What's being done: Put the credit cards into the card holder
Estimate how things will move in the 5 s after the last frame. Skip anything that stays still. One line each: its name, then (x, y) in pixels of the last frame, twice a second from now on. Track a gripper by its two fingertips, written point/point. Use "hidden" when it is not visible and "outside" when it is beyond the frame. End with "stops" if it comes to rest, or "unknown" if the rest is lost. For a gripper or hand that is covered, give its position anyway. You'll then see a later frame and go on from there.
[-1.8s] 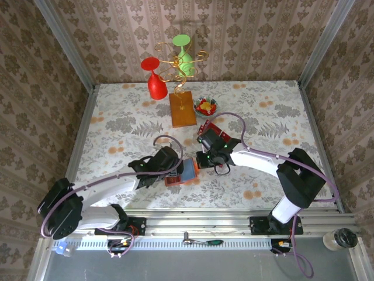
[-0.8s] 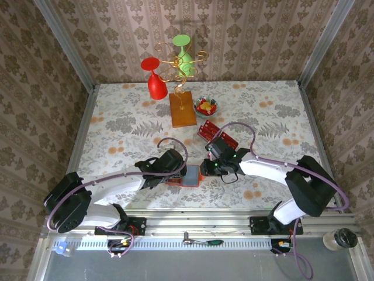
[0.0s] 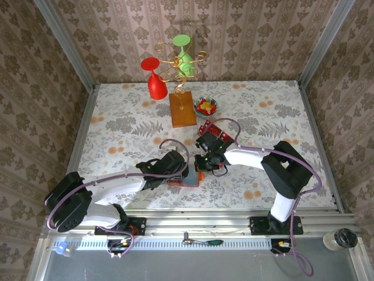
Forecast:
robot's left gripper: (170, 167)/(184, 167) (171, 171)/(185, 171) (171, 172)/(185, 173) (171, 172)/(182, 172) (171, 172)/(183, 172) (171, 172)/(183, 172) (171, 172)/(182, 172) (169, 170)/(181, 170) (161, 166)/(173, 165) (149, 165)/(161, 163) (147, 168)/(160, 166)
robot's right gripper: (197, 168)/(197, 168) (195, 168)/(195, 168) (192, 168)/(193, 168) (191, 168)/(192, 168) (189, 164)/(195, 165) (187, 165)/(192, 166) (183, 163)/(187, 164) (183, 163)/(187, 164) (177, 161)/(185, 163) (167, 172)/(176, 173) (167, 174)/(175, 175)

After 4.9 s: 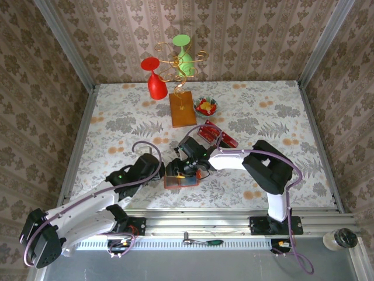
red VIP credit card: hidden hidden hidden hidden (217, 159) (217, 159) (217, 159) (214, 158) (206, 153) (194, 156) (178, 169)
robot's left gripper: (148, 167)/(160, 165) (148, 169)/(160, 168) (150, 170)/(162, 168) (153, 172)/(165, 171) (156, 175)/(168, 175) (156, 177)/(168, 176) (155, 177)/(168, 176) (155, 177)/(168, 176) (156, 176)/(168, 175) (155, 174)/(167, 173) (154, 174)/(166, 173)
robot's right gripper: (167, 174)/(175, 175) (170, 173)/(174, 174) (172, 174)/(174, 174) (177, 162)/(179, 163) (205, 156)/(212, 155) (216, 154)/(223, 152) (216, 156)/(221, 154) (216, 158)/(218, 157) (213, 151)/(213, 151) (190, 156)/(190, 156) (181, 167)/(181, 167)

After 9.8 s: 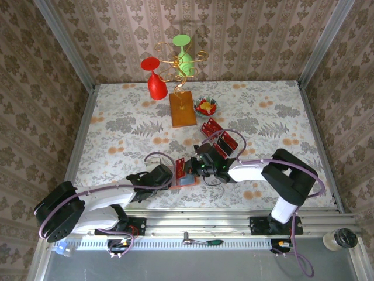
red VIP credit card: (181, 168) (180, 170) (180, 172) (181, 174) (181, 175) (181, 175) (178, 176) (175, 177) stops
robot's left gripper: (154, 178)/(166, 177) (154, 178)/(166, 177) (154, 178)/(166, 177) (154, 178)/(166, 177) (154, 178)/(166, 177) (154, 178)/(166, 177) (154, 178)/(166, 177) (154, 178)/(166, 177) (146, 177)/(158, 175) (138, 182)/(150, 179) (139, 181)/(152, 179)
robot's right gripper: (184, 168)/(184, 168) (183, 169)/(183, 169) (182, 171)/(183, 172) (184, 173)/(184, 173) (185, 175)/(185, 175) (185, 176)/(185, 176) (184, 176)/(184, 176) (180, 176)/(180, 177) stops

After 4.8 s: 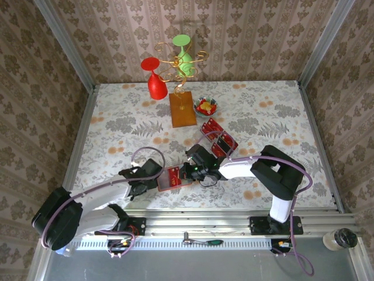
red VIP credit card: (175, 177) (173, 177) (175, 177) (176, 177) (177, 177) (176, 178) (172, 179) (171, 179) (170, 180) stops
robot's right gripper: (179, 176)/(180, 176) (178, 177)/(178, 177) (179, 177)/(179, 177) (179, 176)/(180, 177) (181, 175)/(188, 175) (181, 173)/(183, 173) (176, 176)/(178, 176) (174, 175)/(175, 175) (176, 173)/(177, 173) (174, 177)/(175, 177) (174, 178)/(174, 178)

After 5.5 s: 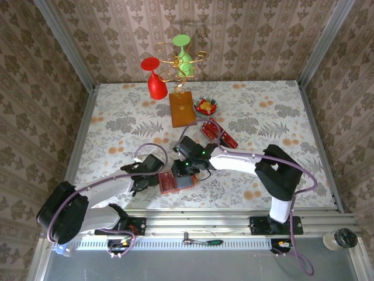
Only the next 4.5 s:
orange card holder: (176, 180) (176, 180) (176, 180) (176, 180) (177, 180) (177, 180) (178, 180) (180, 179) (185, 178) (189, 177)
robot's left gripper: (140, 179)/(153, 177) (141, 176)/(156, 174) (139, 175)/(159, 172) (143, 174)/(163, 170) (155, 170)/(174, 167) (158, 171)/(177, 169) (160, 170)/(178, 167) (167, 165)/(183, 160) (177, 164)/(192, 159) (183, 163)/(198, 158)
robot's right gripper: (174, 174)/(178, 173) (184, 169)/(194, 166) (192, 172)/(200, 170) (199, 173)/(200, 173) (199, 174)/(199, 174) (198, 175)/(199, 175) (198, 174)/(198, 174) (197, 173)/(198, 173) (197, 169)/(197, 169) (199, 163)/(205, 164)

